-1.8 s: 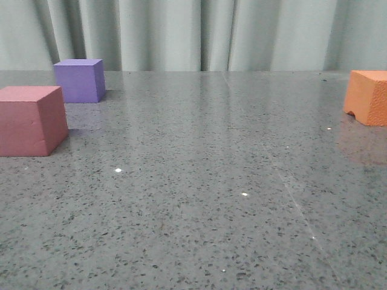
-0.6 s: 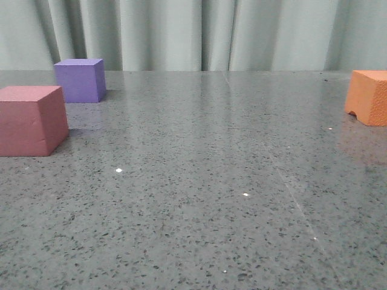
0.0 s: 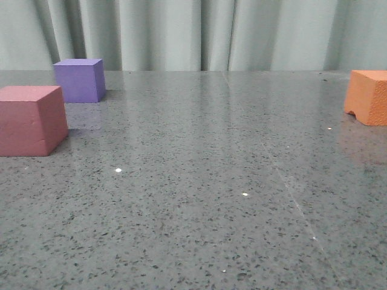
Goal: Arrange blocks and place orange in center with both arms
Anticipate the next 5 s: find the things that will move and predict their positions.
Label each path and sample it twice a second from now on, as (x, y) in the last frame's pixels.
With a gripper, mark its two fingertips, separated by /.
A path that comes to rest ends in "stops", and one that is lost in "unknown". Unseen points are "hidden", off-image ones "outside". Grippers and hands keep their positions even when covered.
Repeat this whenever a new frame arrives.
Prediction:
orange foam block: (371, 98) (371, 98) (371, 98) (371, 98) (372, 98) (373, 98) (374, 97) (341, 63) (264, 54) (206, 63) (191, 72)
right gripper: outside outside outside outside outside outside (357, 97)/(386, 94) (316, 61)/(364, 57) (237, 50)/(290, 48) (179, 61)/(229, 60) (166, 72)/(214, 70)

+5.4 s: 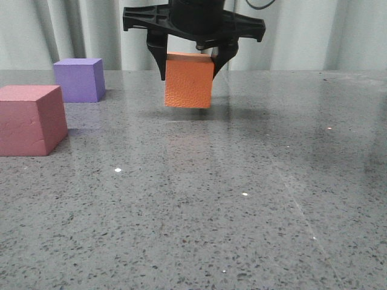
orange foam block: (189, 80) (186, 93) stops
right gripper: (163, 80)/(212, 80) (155, 92)/(215, 94) outside outside outside outside outside outside outside outside outside

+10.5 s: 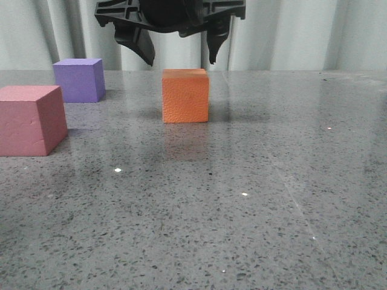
orange foam block: (185, 95) (185, 95) (182, 93) (150, 50) (96, 25) (51, 62) (58, 86) (59, 90) (60, 95) stops
left gripper: (151, 66)/(212, 64) (154, 87)/(213, 87) (158, 93)/(208, 95) (128, 47)/(175, 50) (73, 21)/(123, 24) (27, 60)/(77, 63) (34, 85)/(82, 86) (32, 91)/(88, 94) (29, 98)/(96, 101) outside outside

